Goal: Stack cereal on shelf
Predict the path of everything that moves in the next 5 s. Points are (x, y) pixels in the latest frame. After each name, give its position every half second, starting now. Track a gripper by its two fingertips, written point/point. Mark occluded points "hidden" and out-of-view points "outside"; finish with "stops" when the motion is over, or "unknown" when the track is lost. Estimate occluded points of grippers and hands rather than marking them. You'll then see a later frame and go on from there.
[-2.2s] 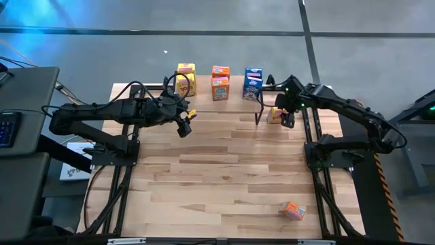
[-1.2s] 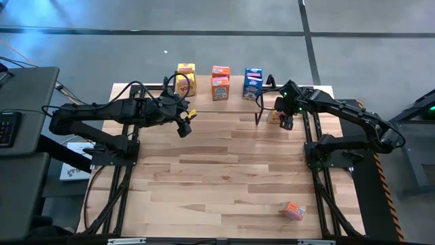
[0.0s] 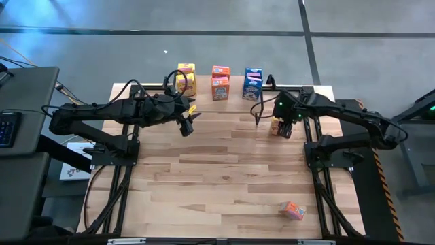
yellow cereal box: (278, 126) (273, 137) (260, 146) (242, 142) (234, 139) (233, 137) (229, 139) (225, 145) (222, 147) stops
robot's left gripper: (195, 100)/(201, 112) (194, 96)/(200, 108) (195, 99)/(200, 111) (195, 99)/(200, 111) (195, 99)/(201, 111) (197, 105)/(201, 118) (202, 119)/(204, 132) (208, 131)/(208, 144) (213, 137)/(213, 150) (216, 140)/(215, 153) (215, 142)/(215, 151)
robot's right gripper: (278, 125)/(281, 119) (274, 136)/(276, 129) (262, 144)/(264, 137) (245, 142)/(247, 135) (241, 137)/(242, 129) (232, 138)/(233, 131) (227, 139)/(227, 132) (223, 149)/(223, 142) (220, 151)/(220, 144) stops

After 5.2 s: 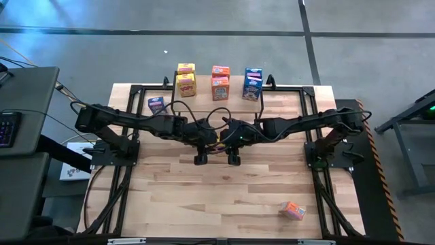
yellow cereal box: (219, 145) (218, 145) (218, 146) (209, 136) (198, 123) (191, 108) (186, 99) stops
robot's left gripper: (215, 143)/(215, 150) (215, 143)/(215, 150) (214, 143)/(214, 150) (207, 140)/(207, 147) (193, 119)/(193, 127) (185, 103)/(185, 110) (179, 91)/(180, 99) stops
robot's right gripper: (218, 149)/(218, 143) (218, 149)/(218, 142) (218, 154)/(218, 143) (224, 146)/(223, 134) (227, 144)/(226, 132) stops

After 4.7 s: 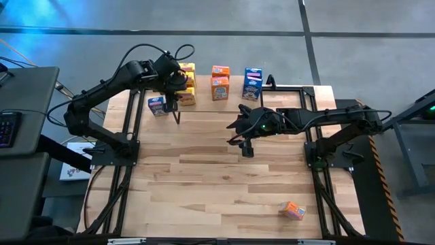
robot's left gripper: (181, 90)/(181, 97) (181, 90)/(181, 97) (181, 89)/(182, 96) (182, 90)/(182, 96) (181, 88)/(182, 98) (179, 85)/(180, 96) (172, 80)/(175, 91) (156, 82)/(160, 93) (150, 91)/(154, 101) stops

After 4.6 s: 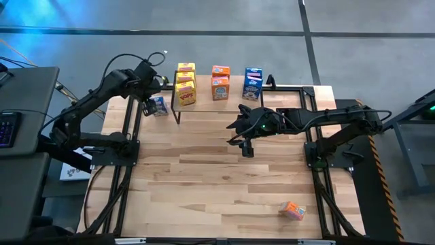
blue cereal box: (158, 106) (158, 106) (158, 106) (158, 106) (158, 106) (158, 106) (158, 107) (157, 110) (157, 112) (158, 119) (162, 129)
robot's left gripper: (149, 94)/(153, 103) (150, 94)/(154, 104) (151, 94)/(156, 105) (152, 95)/(157, 106) (152, 96)/(157, 108) (152, 98)/(157, 107) (152, 100)/(156, 106) (150, 105)/(153, 110) (151, 106)/(153, 111) (152, 114)/(154, 119) (155, 123)/(157, 128)

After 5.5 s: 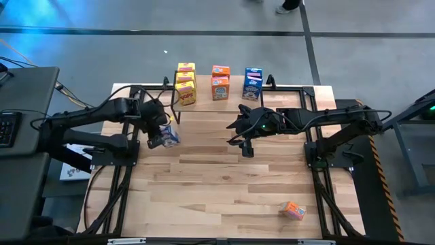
blue cereal box: (169, 136) (177, 142) (184, 146) (190, 148) (193, 150) (197, 151) (200, 150) (203, 147) (205, 145) stops
robot's left gripper: (161, 131)/(162, 136) (169, 136)/(170, 142) (178, 140)/(178, 146) (181, 142)/(181, 148) (184, 148)/(184, 154) (188, 149)/(188, 155) (194, 145)/(194, 151) (196, 141)/(196, 147) (198, 138)/(198, 145) stops
robot's right gripper: (227, 141)/(226, 129) (226, 141)/(226, 128) (224, 140)/(224, 127) (222, 144)/(221, 131) (218, 153)/(216, 141) (211, 156)/(211, 143) (207, 151)/(208, 139) (205, 148)/(207, 136) (205, 148)/(207, 137) stops

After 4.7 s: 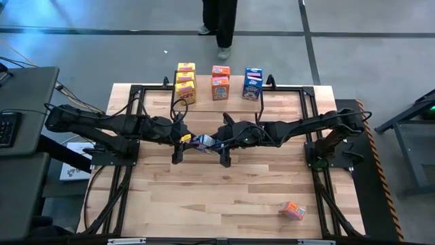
blue cereal box: (206, 144) (206, 144) (206, 144) (211, 139) (223, 128) (234, 116) (241, 110) (245, 106) (248, 103) (248, 101) (249, 99)
robot's left gripper: (199, 138)/(199, 145) (199, 138)/(199, 145) (199, 136)/(199, 145) (199, 135)/(199, 147) (196, 130)/(196, 142) (194, 129)/(194, 141) (194, 129)/(195, 141) (195, 128)/(196, 140) (194, 119)/(196, 130) (193, 114)/(196, 125) (193, 113)/(196, 125)
robot's right gripper: (206, 148)/(207, 140) (206, 148)/(207, 140) (206, 147)/(207, 140) (207, 147)/(208, 139) (211, 141)/(212, 134) (228, 120)/(230, 112) (249, 113)/(252, 105) (257, 110)/(259, 103) (251, 107)/(253, 100) (250, 104)/(252, 97) (252, 100)/(254, 94)

